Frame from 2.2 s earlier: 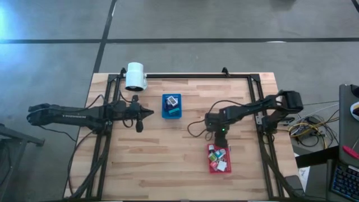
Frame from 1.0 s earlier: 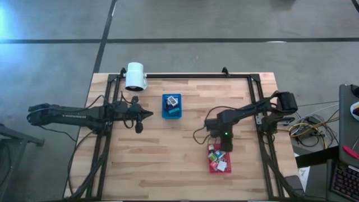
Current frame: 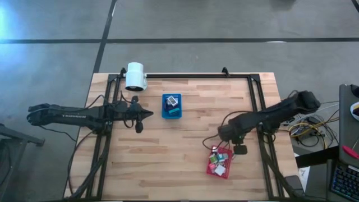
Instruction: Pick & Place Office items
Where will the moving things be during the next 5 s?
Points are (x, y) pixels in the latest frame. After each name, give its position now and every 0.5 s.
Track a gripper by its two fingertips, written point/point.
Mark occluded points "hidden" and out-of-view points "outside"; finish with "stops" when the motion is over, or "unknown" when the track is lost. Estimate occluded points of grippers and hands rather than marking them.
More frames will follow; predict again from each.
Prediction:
small bottle with white cap: (226, 157) (226, 157) (226, 157) (226, 157) (226, 157) (228, 149) (224, 132) (222, 115) (230, 108) (236, 107) (236, 108)
right gripper: (226, 143)/(228, 146) (228, 147)/(233, 155) (224, 151)/(231, 160) (223, 153)/(229, 160) (224, 154)/(228, 160) (226, 146)/(229, 152) (222, 129)/(223, 136) (220, 112)/(220, 120) (227, 104)/(226, 112) (233, 103)/(231, 111) (233, 104)/(231, 112)

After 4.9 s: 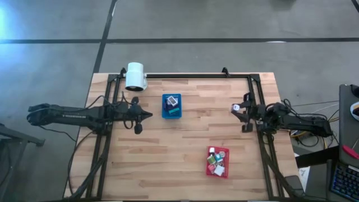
small bottle with white cap: (236, 108) (236, 108) (230, 111) (224, 114) (226, 133) hidden hidden hidden hidden hidden hidden
right gripper: (233, 104)/(231, 112) (232, 104)/(231, 112) (228, 108)/(227, 116) (224, 112)/(223, 119) (225, 130)/(226, 137) (224, 140)/(226, 146) (222, 146)/(225, 153) (221, 152)/(225, 159) (220, 153)/(224, 160) (220, 152)/(224, 160) (218, 138)/(221, 143)

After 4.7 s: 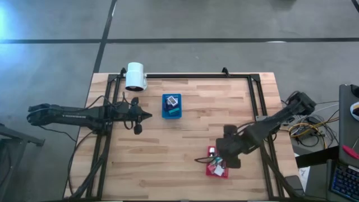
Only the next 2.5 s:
left gripper: (152, 116)/(152, 114) (146, 108)/(146, 107) (141, 104)/(141, 103) (137, 105)/(137, 104) (140, 109)/(140, 108) (141, 110)/(141, 109)
right gripper: (220, 152)/(224, 160) (216, 128)/(218, 132) (219, 114)/(219, 115) (225, 107)/(225, 108) stops

